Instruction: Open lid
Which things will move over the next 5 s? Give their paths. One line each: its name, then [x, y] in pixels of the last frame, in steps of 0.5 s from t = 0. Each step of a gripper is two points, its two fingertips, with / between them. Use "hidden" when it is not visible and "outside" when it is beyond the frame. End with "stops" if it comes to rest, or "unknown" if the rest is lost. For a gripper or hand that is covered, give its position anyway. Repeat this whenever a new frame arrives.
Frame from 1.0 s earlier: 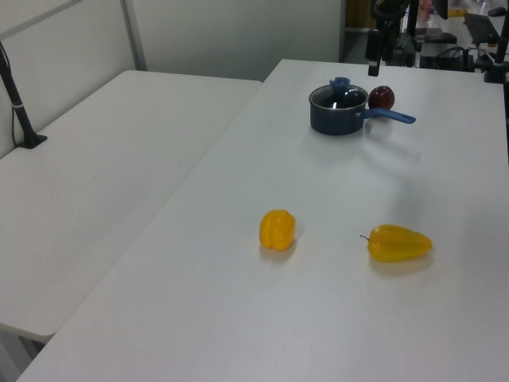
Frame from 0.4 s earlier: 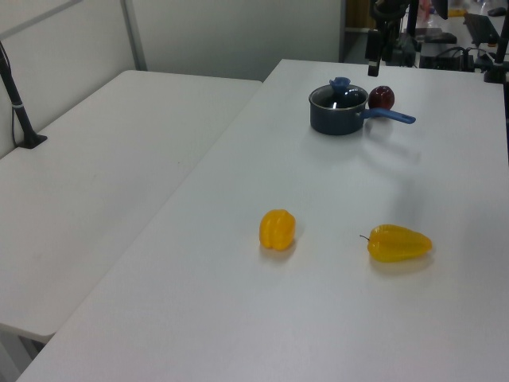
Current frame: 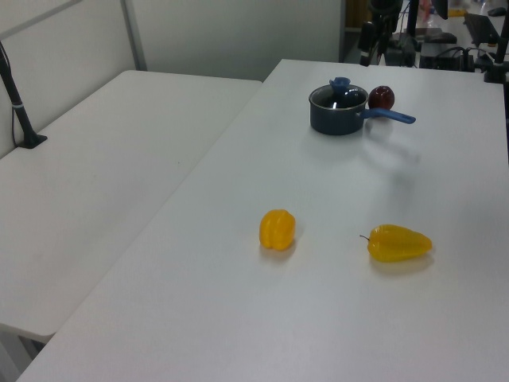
glass lid with blue knob: [339, 95] [339, 95] [339, 95] [338, 94] [337, 91] [331, 86] [316, 115] [306, 162] [305, 181] [304, 186] [303, 186]
gripper: [381, 54]/[365, 66] [367, 54]/[346, 63] [355, 67]/[335, 76] [349, 80]/[329, 91] [344, 82]/[330, 90] [342, 68]/[328, 74] [318, 98]/[302, 105] [311, 144]/[296, 153] [310, 168]/[295, 179] [309, 169]/[293, 181] [313, 157]/[292, 174]

